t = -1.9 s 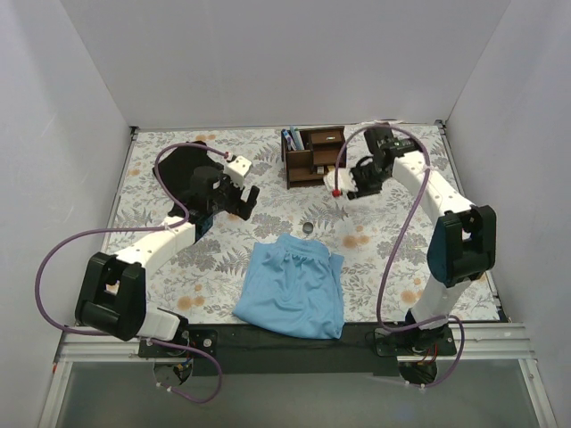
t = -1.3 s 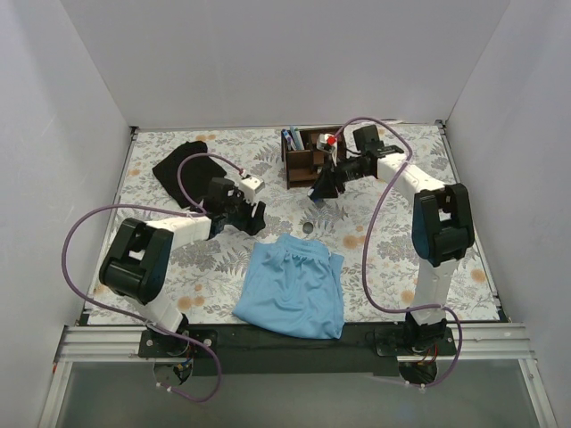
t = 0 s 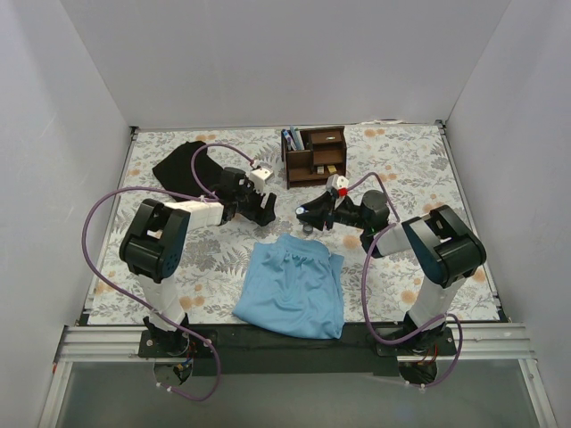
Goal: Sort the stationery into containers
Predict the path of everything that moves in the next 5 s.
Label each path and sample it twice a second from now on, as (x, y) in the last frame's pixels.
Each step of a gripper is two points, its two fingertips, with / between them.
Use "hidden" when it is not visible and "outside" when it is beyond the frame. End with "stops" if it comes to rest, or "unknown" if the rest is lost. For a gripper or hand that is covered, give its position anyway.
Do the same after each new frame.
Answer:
blue and grey glue stick: (303, 213) (305, 216) (306, 217) (306, 217) (304, 225) (302, 231) (306, 227) (311, 223) (315, 218) (321, 208) (327, 195)
small round grey cap: (308, 227) (308, 227) (308, 227) (307, 226) hidden hidden hidden (321, 229) (326, 223) (332, 212) (339, 198)
robot's left gripper: (260, 207)/(275, 218) (260, 207)/(276, 218) (262, 205)/(278, 216) (263, 205)/(279, 215) (264, 205)/(280, 215) (265, 205)/(281, 216) (266, 195)/(276, 215) (279, 192)/(273, 212) (297, 200)/(289, 218) (319, 197)/(315, 214) (324, 191)/(322, 206)
robot's right gripper: (297, 213)/(300, 205) (300, 216)/(304, 210) (301, 216)/(306, 210) (299, 213)/(304, 208) (298, 226)/(304, 220) (296, 227)/(302, 223) (297, 202)/(314, 185) (312, 183)/(329, 160) (339, 220)/(339, 220) (342, 215)/(342, 215) (343, 210)/(343, 210)

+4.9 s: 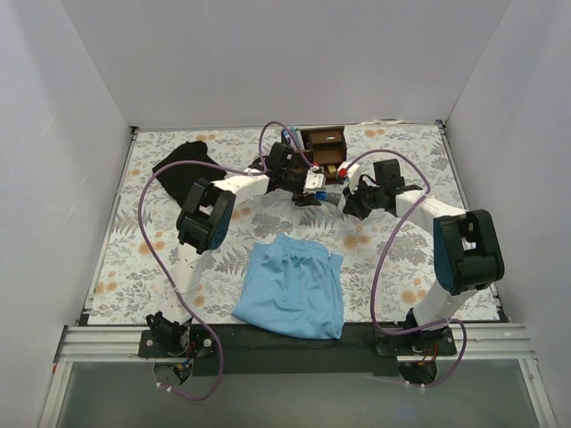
blue and grey glue stick: (327, 197) (329, 187) stops
small round grey cap: (338, 201) (341, 188) (341, 191) stops
robot's left gripper: (325, 191)/(322, 205) (323, 193)/(321, 208) (323, 187)/(323, 203) (321, 178)/(323, 196) (322, 176)/(324, 194) (323, 181)/(326, 199) (319, 195)/(321, 214) (322, 187)/(324, 207) (323, 183)/(326, 203) (325, 179)/(329, 199) (326, 185)/(329, 204)
robot's right gripper: (344, 210)/(344, 210) (344, 198)/(344, 198) (350, 192)/(350, 192) (349, 192)/(349, 192) (349, 197)/(349, 197) stops

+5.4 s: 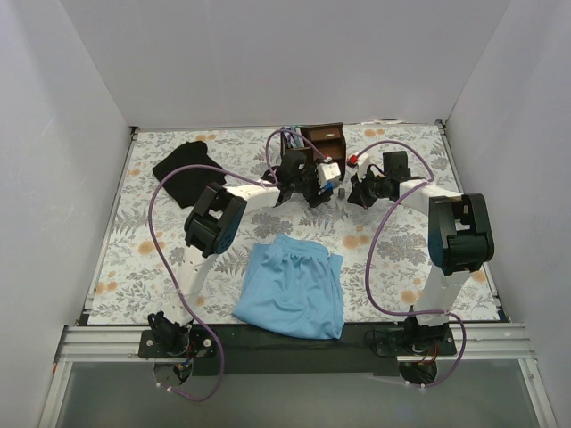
robot's left gripper: (325, 181)/(331, 199) (326, 186)/(332, 198) (322, 189)/(328, 201) (324, 193)/(330, 206) (327, 192)/(335, 204) (329, 191)/(334, 198) (325, 192)/(330, 199) (318, 196)/(322, 204) (322, 196)/(325, 204) stops

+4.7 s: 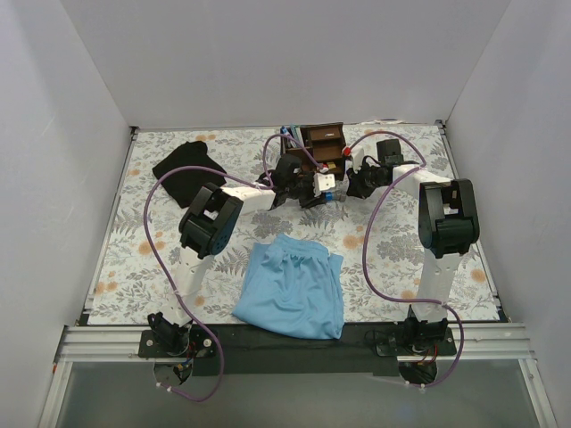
blue and grey glue stick: (332, 196) (332, 196) (332, 197) (333, 198) (333, 199) (331, 198) (330, 198) (330, 199) (325, 195) (320, 200) (317, 201)
small round grey cap: (343, 196) (343, 196) (342, 197) (342, 197) (341, 198) (339, 197) (338, 197) (338, 198) (333, 193) (328, 199) (324, 200)
robot's left gripper: (324, 194)/(326, 202) (324, 195)/(325, 204) (324, 196)/(325, 204) (325, 197)/(326, 205) (326, 198)/(327, 206) (326, 197)/(328, 205) (324, 197)/(326, 204) (322, 202)/(324, 208) (317, 192)/(320, 200) (309, 207)/(312, 214) (309, 201)/(312, 208)
robot's right gripper: (348, 193)/(348, 193) (347, 194)/(347, 193) (345, 194)/(346, 194) (345, 197)/(345, 196) (343, 200)/(344, 199) (338, 198)/(339, 197) (337, 199)/(338, 198) (342, 203)/(345, 200) (352, 204)/(356, 202) (335, 186)/(338, 182) (334, 194)/(336, 192)

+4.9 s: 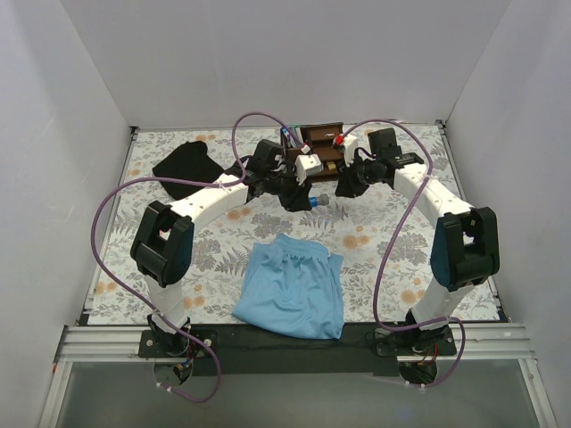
blue and grey glue stick: (318, 201) (314, 202) (316, 203) (316, 213) (313, 215) hidden hidden hidden hidden hidden (335, 165)
small round grey cap: (325, 200) (321, 201) (323, 203) (323, 213) hidden hidden hidden hidden hidden hidden hidden
robot's left gripper: (309, 201)/(312, 208) (306, 203)/(309, 210) (305, 204)/(308, 211) (306, 212)/(309, 216) (306, 217)/(309, 220) (307, 215)/(310, 218) (306, 213)/(310, 216) (305, 211)/(309, 214) (303, 210)/(307, 213) (282, 196)/(290, 200) (252, 186)/(268, 191)
robot's right gripper: (335, 194)/(337, 191) (321, 200)/(322, 198) (343, 201)/(350, 194) (334, 221)/(334, 196) (315, 216)/(312, 196) (311, 223)/(308, 206) (310, 221)/(307, 206) (307, 217)/(305, 204) (305, 214)/(304, 204) (310, 215)/(310, 206) (330, 168)/(335, 162)

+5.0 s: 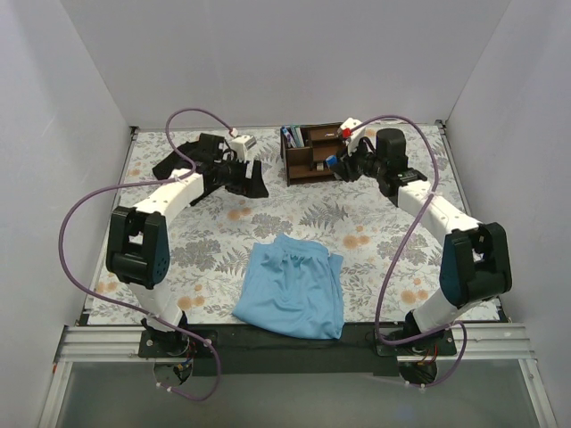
blue and grey glue stick: (335, 165) (324, 150) (317, 153) (317, 156) (320, 152) (324, 147) stops
robot's left gripper: (251, 189)/(268, 194) (244, 196)/(263, 200) (249, 191)/(267, 195) (252, 185)/(268, 188) (256, 183)/(271, 186) (257, 183)/(272, 185) (258, 181)/(273, 184) stops
robot's right gripper: (330, 166)/(335, 160) (322, 143)/(329, 138) (312, 155)/(320, 151) (313, 156)/(321, 152) (318, 151)/(326, 147) (322, 144)/(330, 141) (320, 143)/(328, 140) (320, 143)/(328, 140) (321, 149)/(331, 145) (323, 149)/(328, 147) (317, 150)/(332, 143)

